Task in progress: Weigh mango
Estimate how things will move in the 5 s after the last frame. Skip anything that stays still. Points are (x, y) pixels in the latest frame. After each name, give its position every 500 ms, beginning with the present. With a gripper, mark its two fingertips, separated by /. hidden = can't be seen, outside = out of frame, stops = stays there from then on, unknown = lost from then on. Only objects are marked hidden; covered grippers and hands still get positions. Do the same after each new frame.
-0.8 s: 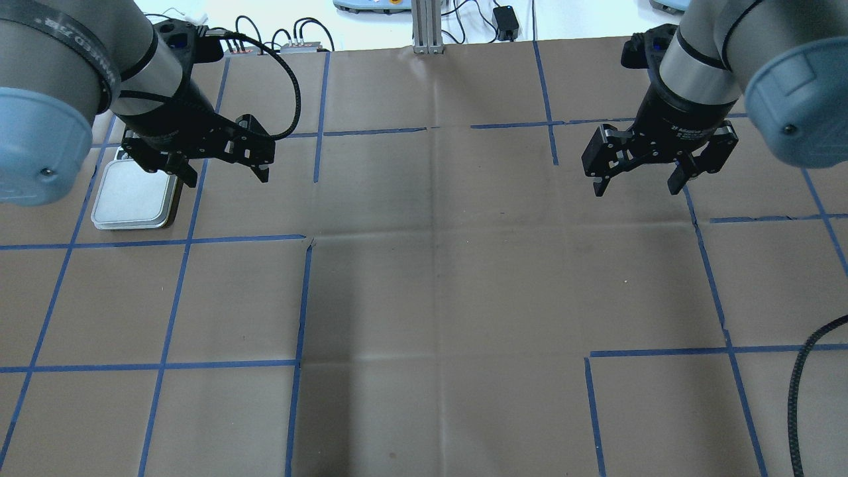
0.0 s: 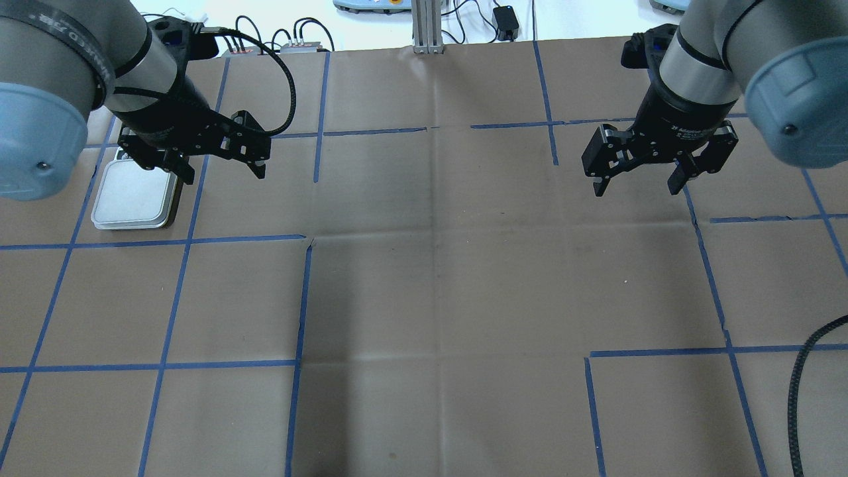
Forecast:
red and yellow mango: hidden (29, 155) (29, 155) (29, 155) (29, 155) (29, 155) (31, 155) (34, 155) (32, 144) (26, 123) (41, 109)
robot's left gripper: (196, 179)/(260, 173) (128, 150)/(189, 140) (16, 117)/(70, 108) outside outside outside/(35, 139) (15, 154)/(49, 151) (21, 158)/(50, 154) (20, 155)/(44, 152) outside/(5, 122) (31, 115)/(60, 106)

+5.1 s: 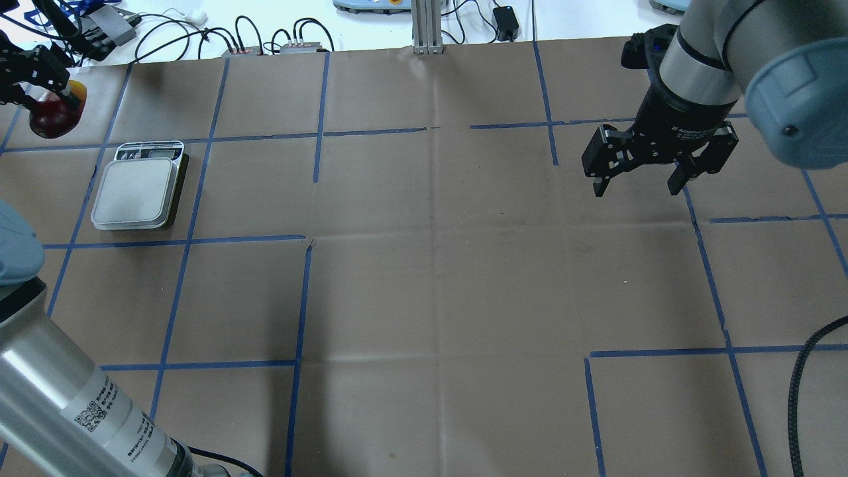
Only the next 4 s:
red and yellow mango: (57, 109) (105, 149) (129, 174) stops
robot's left gripper: (47, 117)/(77, 108) (94, 155)/(125, 149) (115, 176)/(144, 171) (87, 159)/(133, 152) (60, 135)/(114, 122) (124, 138)/(186, 122) (186, 153)/(250, 142) (200, 158)/(264, 149) (202, 159)/(266, 150)

